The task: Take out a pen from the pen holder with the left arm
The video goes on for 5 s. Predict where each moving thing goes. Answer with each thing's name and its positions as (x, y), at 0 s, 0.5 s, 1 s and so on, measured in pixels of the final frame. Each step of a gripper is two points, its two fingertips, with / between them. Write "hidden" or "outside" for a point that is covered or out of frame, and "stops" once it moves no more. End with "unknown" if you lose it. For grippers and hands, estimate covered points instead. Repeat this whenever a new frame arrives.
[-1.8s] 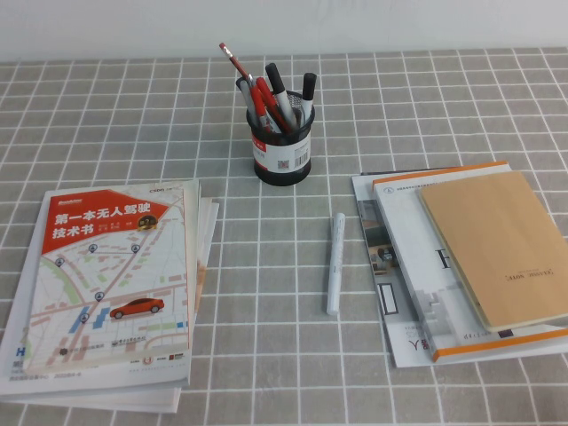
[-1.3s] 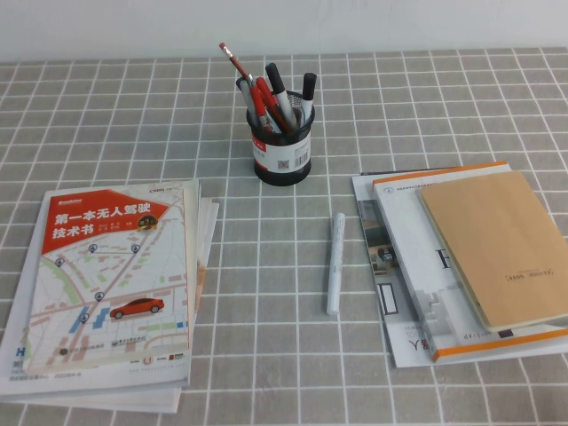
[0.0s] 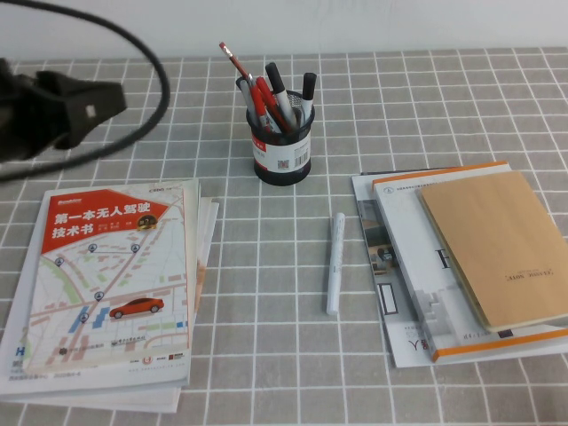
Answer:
grey pen: (260, 123) (260, 123) (260, 123) (261, 123) (262, 117) (256, 83) (251, 50) (217, 118) (196, 200) (200, 271) (274, 272)
black robot gripper: (124, 106)/(121, 87) (236, 112)/(241, 80) (261, 98)/(260, 75) (265, 117)/(255, 92) (263, 111)/(251, 93) (254, 78)/(246, 61) (245, 46)/(241, 28) (211, 87)/(215, 73) (195, 156)/(206, 147) (205, 223)/(215, 217) (280, 236)/(290, 235)

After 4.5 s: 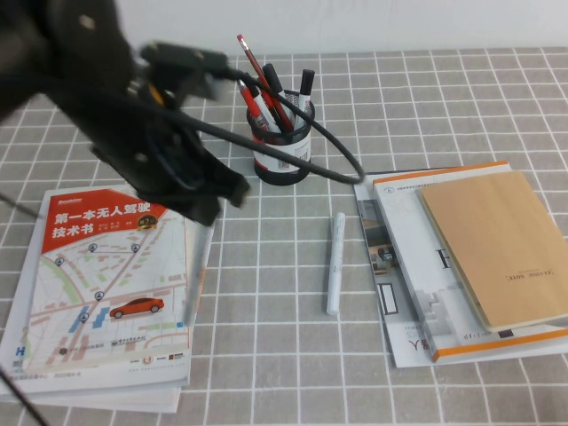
grey pen: (200, 271) (274, 272) (304, 259) (309, 259) (315, 260) (322, 261) (328, 262) (333, 262) (346, 263) stops
white paint marker: (336, 264) (336, 264) (336, 264) (336, 264) (339, 264) (343, 264) (346, 264) (348, 264) (362, 266) (358, 266) (358, 266)
black robot gripper: (205, 223)/(215, 217) (280, 236)/(290, 235) (311, 227)/(322, 228) (315, 231)/(327, 232) (319, 234)/(330, 235) (323, 237)/(335, 236) (327, 239)/(339, 237) (329, 238)/(341, 236) (324, 200)/(355, 190) (302, 158)/(324, 143) (216, 208)/(227, 193)

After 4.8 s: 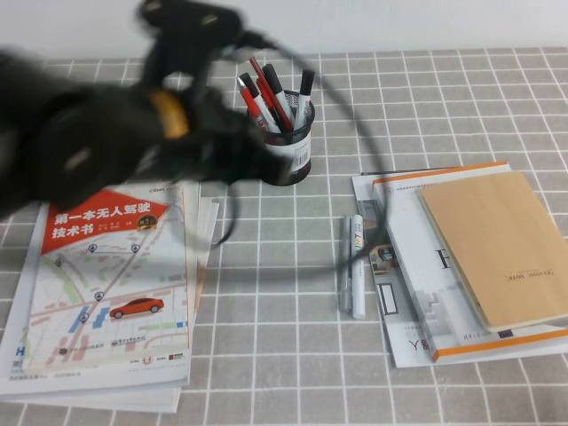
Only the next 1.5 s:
black robot gripper: (277, 183)/(288, 170) (126, 246)/(135, 228) (7, 296)/(15, 273) (18, 293)/(23, 273)

